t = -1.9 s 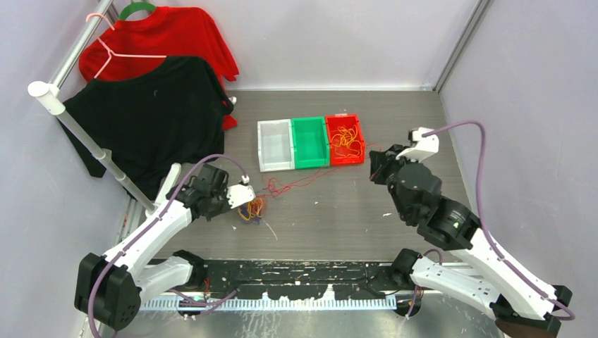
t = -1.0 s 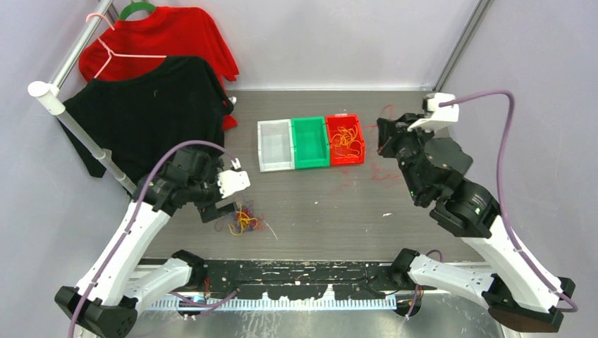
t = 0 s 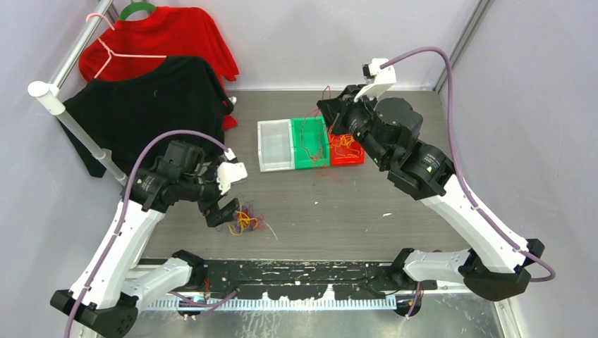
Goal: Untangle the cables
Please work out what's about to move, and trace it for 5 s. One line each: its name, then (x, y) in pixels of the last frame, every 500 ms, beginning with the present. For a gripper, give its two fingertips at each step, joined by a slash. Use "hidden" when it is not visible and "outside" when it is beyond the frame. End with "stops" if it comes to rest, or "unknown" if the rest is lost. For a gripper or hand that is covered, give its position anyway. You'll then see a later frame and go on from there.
long red cable: (316, 145) (298, 143) (301, 149) (285, 149) (289, 149) (296, 125) (306, 117) (303, 127) (307, 138) (308, 148) (309, 147)
robot's left gripper: (226, 189)/(235, 217) (230, 159)/(244, 188) (238, 147)/(252, 175) (248, 142)/(262, 166) (262, 144)/(275, 165) (239, 160)/(256, 185) (224, 175)/(242, 201) (221, 173)/(238, 200) stops
robot's right gripper: (320, 101)/(320, 101) (307, 101)/(308, 101) (299, 104)/(299, 104) (290, 107)/(291, 107) (287, 107)/(287, 107) (304, 72)/(305, 72) (303, 69)/(304, 69) (303, 86)/(304, 86) (308, 101)/(308, 101) (311, 134)/(312, 134) (310, 138)/(313, 137)

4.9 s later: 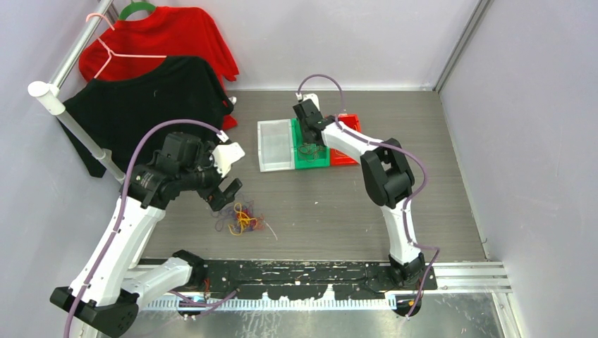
robot's right gripper: (311, 137)/(311, 137) (305, 124)/(315, 122) (310, 117)/(319, 116) (314, 128)/(314, 128) (311, 141)/(312, 140) (306, 132)/(317, 131) (307, 148)/(324, 146) (306, 177)/(322, 174) (308, 173)/(314, 172) (309, 160)/(311, 159) (298, 169)/(307, 166)

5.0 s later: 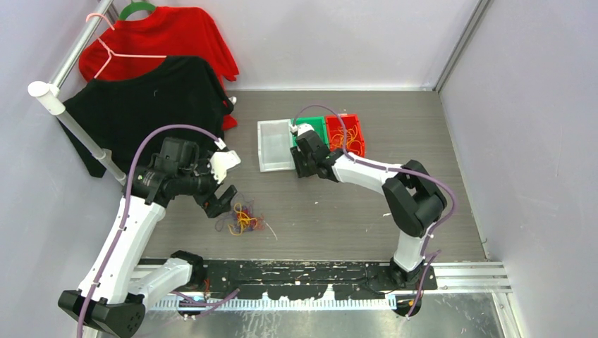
yellow cable: (244, 220) (244, 220) (244, 220) (244, 220) (244, 220) (244, 220) (244, 220) (244, 220) (244, 220) (241, 206) (242, 211)
robot's left gripper: (216, 184)/(231, 207) (216, 184)/(231, 207) (216, 183)/(230, 207) (215, 183)/(229, 206) (215, 183)/(229, 206) (215, 184)/(229, 206) (209, 189)/(223, 202) (207, 193)/(221, 205) (209, 192)/(222, 205) (222, 185)/(231, 199) (232, 195)/(238, 204)
robot's right gripper: (299, 170)/(307, 167) (306, 174)/(306, 174) (313, 139)/(313, 139) (307, 148)/(307, 148) (305, 135)/(314, 133) (303, 144)/(317, 141) (253, 195)/(267, 188) (236, 204)/(244, 202) (238, 206)/(238, 205) (237, 187)/(237, 187) (236, 193)/(236, 193)

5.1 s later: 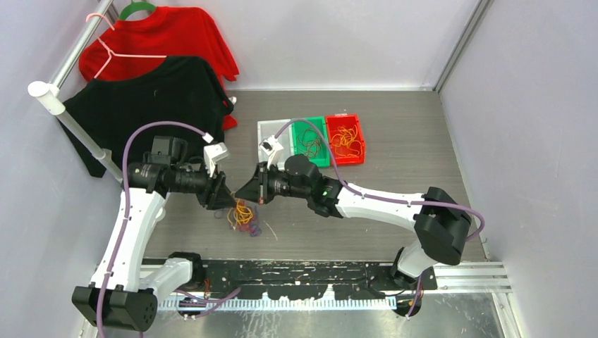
yellow cable: (242, 213) (243, 215) (243, 218) (244, 218) (245, 214) (243, 204) (240, 202) (237, 200) (241, 193) (242, 181) (243, 153)
short red cable: (248, 224) (248, 226) (248, 228) (248, 229) (249, 225) (249, 218) (247, 215) (244, 212) (238, 210) (248, 224) (257, 236)
robot's left gripper: (232, 195)/(237, 203) (233, 193)/(235, 196) (234, 201)/(237, 210) (237, 203)/(238, 205) (237, 201)/(237, 201) (235, 187)/(235, 188) (235, 185)/(235, 186) (237, 186)/(237, 187) (238, 182)/(238, 182) (234, 162)/(234, 163) (216, 109)/(217, 110)
robot's right gripper: (236, 194)/(236, 194) (238, 199)/(238, 199) (237, 202)/(237, 201) (237, 202)/(237, 202) (235, 202)/(238, 201) (250, 177)/(259, 172) (235, 203)/(246, 194) (228, 189)/(240, 180) (230, 192)/(241, 185) (247, 195)/(258, 190) (272, 194)/(283, 191)

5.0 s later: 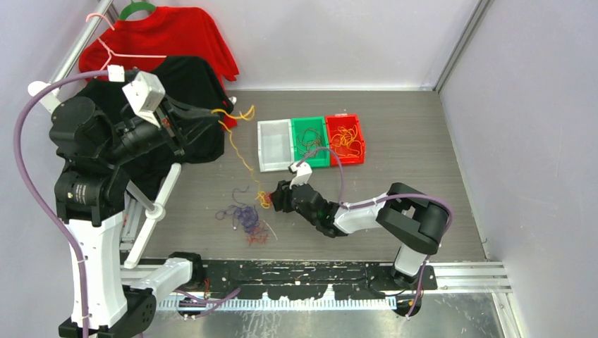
yellow cable: (244, 154) (228, 126) (234, 147) (242, 166) (241, 166) (239, 171) (260, 201) (255, 210) (253, 216) (248, 222) (247, 225)
robot's left gripper: (218, 113)/(219, 114) (178, 64)/(179, 65) (193, 81)/(194, 82) (224, 119)/(224, 120) (221, 122)/(221, 123) (217, 126)/(218, 126) (219, 171)/(231, 189) (235, 194)/(238, 217) (242, 202)/(242, 214) (242, 196)/(243, 203) (242, 191)/(243, 207)
robot's right gripper: (271, 194)/(281, 191) (291, 201)/(303, 198) (288, 204)/(301, 199) (258, 192)/(274, 178) (248, 206)/(260, 192) (251, 211)/(252, 209) (252, 199)/(252, 198) (249, 205)/(249, 205) (241, 213)/(241, 213) (241, 217)/(241, 216) (242, 219)/(242, 219)

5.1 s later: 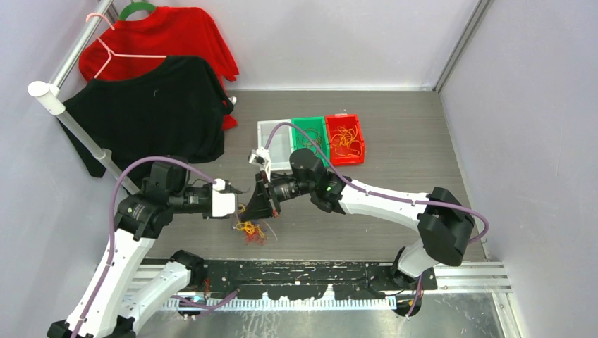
yellow cable: (248, 225) (252, 200) (245, 191) (245, 185) (248, 178) (249, 171) (245, 164) (240, 178) (238, 182) (238, 184) (235, 192)
robot's left gripper: (243, 193)/(243, 206) (247, 180)/(247, 181) (245, 163)/(245, 164) (241, 145)/(241, 146) (236, 130)/(237, 131) (231, 124)/(232, 125) (235, 137)/(236, 138) (231, 154)/(232, 154) (226, 159)/(227, 160) stops
robot's right gripper: (241, 219)/(241, 219) (229, 207)/(229, 202) (226, 195)/(226, 193) (237, 209)/(237, 208) (259, 214)/(262, 211) (270, 220)/(277, 213) (251, 207)/(259, 199) (262, 222)/(271, 213) (267, 242)/(272, 237) (260, 243)/(271, 235) (248, 243)/(257, 238)

